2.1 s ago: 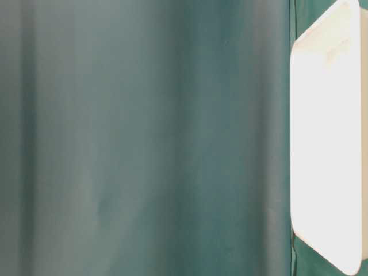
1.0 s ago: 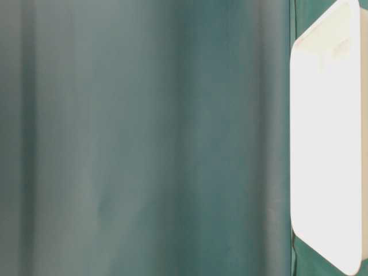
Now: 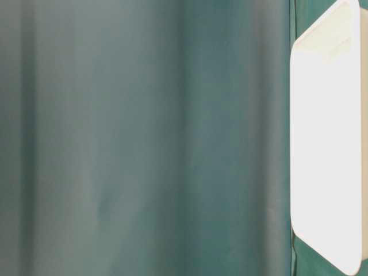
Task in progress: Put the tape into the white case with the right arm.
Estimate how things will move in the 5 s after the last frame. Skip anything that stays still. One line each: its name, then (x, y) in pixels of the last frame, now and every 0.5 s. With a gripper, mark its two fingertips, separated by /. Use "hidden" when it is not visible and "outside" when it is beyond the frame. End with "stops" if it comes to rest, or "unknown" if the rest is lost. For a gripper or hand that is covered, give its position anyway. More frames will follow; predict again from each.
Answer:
robot's right gripper: outside outside outside outside outside outside/(348, 35) outside outside outside outside outside

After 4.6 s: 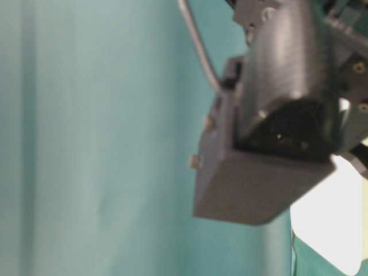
blue tape roll: hidden hidden hidden hidden hidden (348, 182) (295, 154) (293, 133) (301, 106) (304, 86) (320, 85)
robot's right gripper: outside outside outside outside outside (331, 187)/(327, 186) (282, 157)/(279, 156) (279, 141)/(276, 139) (294, 98)/(291, 97) (291, 92)/(289, 91) (298, 90)/(286, 86)

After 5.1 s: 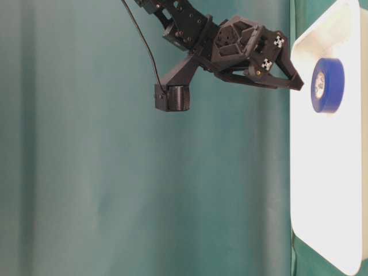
robot's right gripper: (302, 91)/(283, 84) (294, 48)/(275, 45) outside outside outside outside outside outside outside outside outside

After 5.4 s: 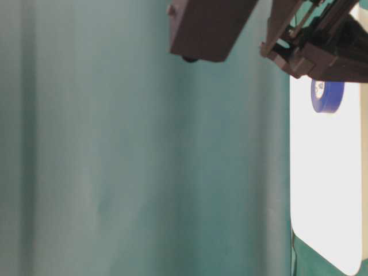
black tape roll: hidden hidden hidden hidden hidden hidden (343, 143) (313, 139) (328, 139) (348, 144) (348, 145)
robot's right gripper: outside outside outside outside outside outside (323, 148)/(318, 148) (297, 141)/(294, 141) (314, 137)/(303, 135) (325, 134)/(300, 131) (319, 81)/(295, 83)

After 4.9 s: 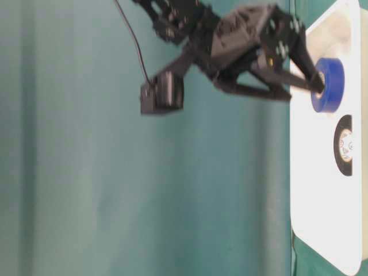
robot's right gripper: (321, 94)/(296, 95) (320, 7)/(295, 19) outside outside outside outside outside outside outside/(346, 76) outside outside

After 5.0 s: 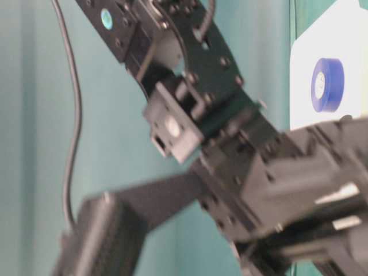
yellow tape roll: hidden hidden hidden hidden hidden hidden hidden hidden (311, 263) (296, 240) (286, 224)
robot's right gripper: outside outside outside outside outside outside outside outside (287, 260)/(284, 256) (264, 234)/(262, 230) (273, 207)/(271, 204)

